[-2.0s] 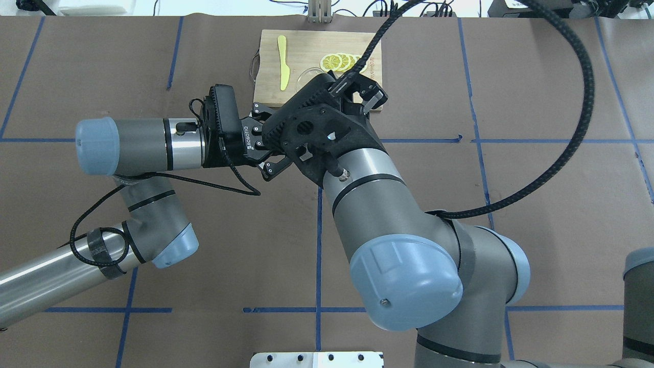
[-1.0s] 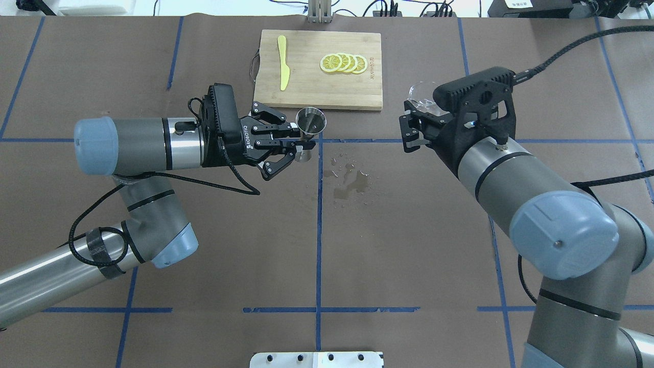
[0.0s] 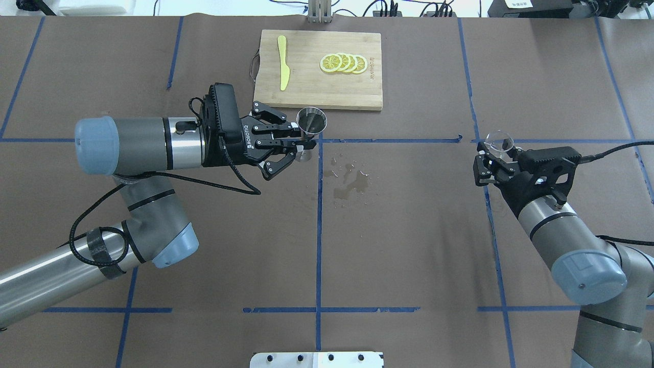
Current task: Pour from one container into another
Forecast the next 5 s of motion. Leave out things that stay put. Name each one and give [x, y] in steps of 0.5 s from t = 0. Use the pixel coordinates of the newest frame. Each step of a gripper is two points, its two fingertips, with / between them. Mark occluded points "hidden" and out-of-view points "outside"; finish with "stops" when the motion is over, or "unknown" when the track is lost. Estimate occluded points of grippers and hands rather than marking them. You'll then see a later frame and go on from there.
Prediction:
small clear glass cup: [498, 145] [498, 169] [499, 187] [501, 191] stops
robot's right gripper: [480, 142]/[503, 140] [482, 166]/[503, 164] [485, 181]/[505, 179] [490, 186]/[510, 184] [488, 188]/[508, 186] [483, 190]/[512, 187] [478, 184]/[516, 179] [481, 154]/[521, 146] [514, 104]/[559, 93] [604, 78]/[652, 63] outside

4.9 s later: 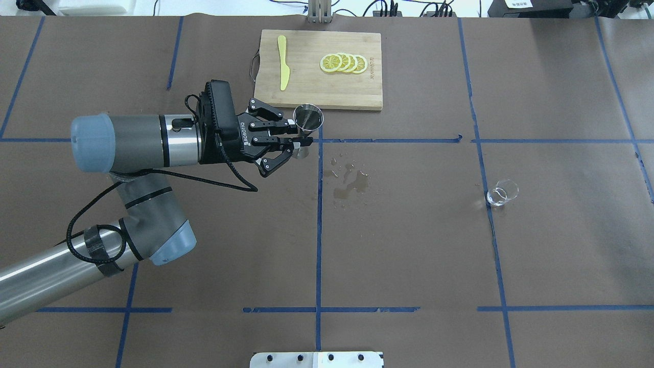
steel double-cone jigger: [306, 129] [302, 125] [275, 106] [219, 83] [143, 88] [86, 77] [95, 71] [103, 91] [84, 100] [77, 112] [88, 126]
robot's left gripper: [311, 130]/[314, 140] [310, 127]/[312, 137] [287, 103]/[290, 113] [232, 84]/[236, 93] [152, 99]/[156, 108] [93, 68]/[99, 75] [104, 66]/[111, 71] [111, 87]/[120, 89] [79, 93]/[89, 94] [77, 109]/[88, 110] [96, 126]/[105, 126]

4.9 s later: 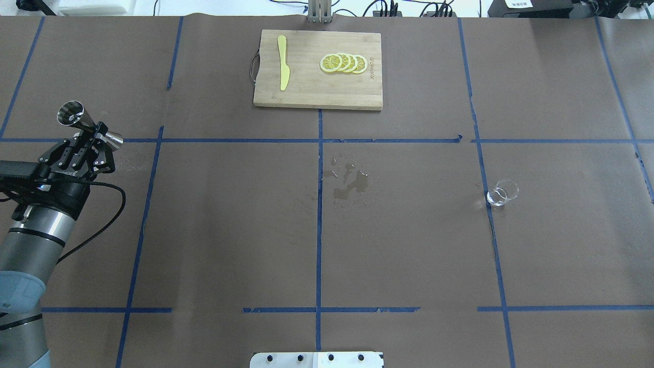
steel double-cone jigger: [90, 126] [80, 128] [85, 144] [98, 159] [105, 172] [110, 184] [115, 195] [120, 201] stops
robot's left gripper: [93, 123]/[102, 123] [85, 125]/[94, 124] [87, 139]/[97, 139] [102, 156]/[111, 157] [109, 171]/[118, 171] [113, 182]/[121, 183] [119, 193]/[128, 194] [123, 199]/[132, 200] stops

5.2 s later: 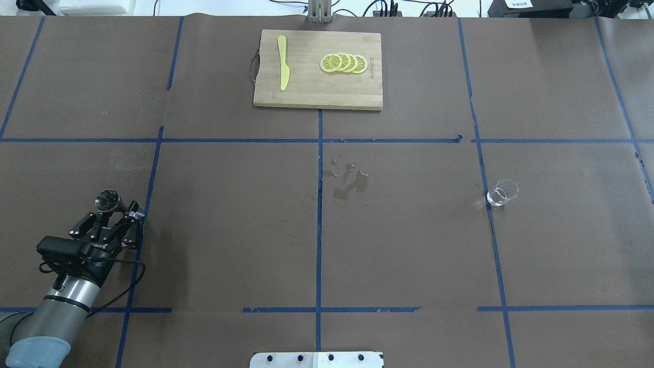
robot's left gripper: [118, 200]/[136, 203] [112, 199]/[140, 202] [94, 192]/[132, 196] [67, 178]/[108, 184] [68, 165]/[112, 177] [160, 165]/[201, 187] [242, 142]/[286, 169] [235, 74]/[274, 108] [127, 25]/[158, 63] outside outside

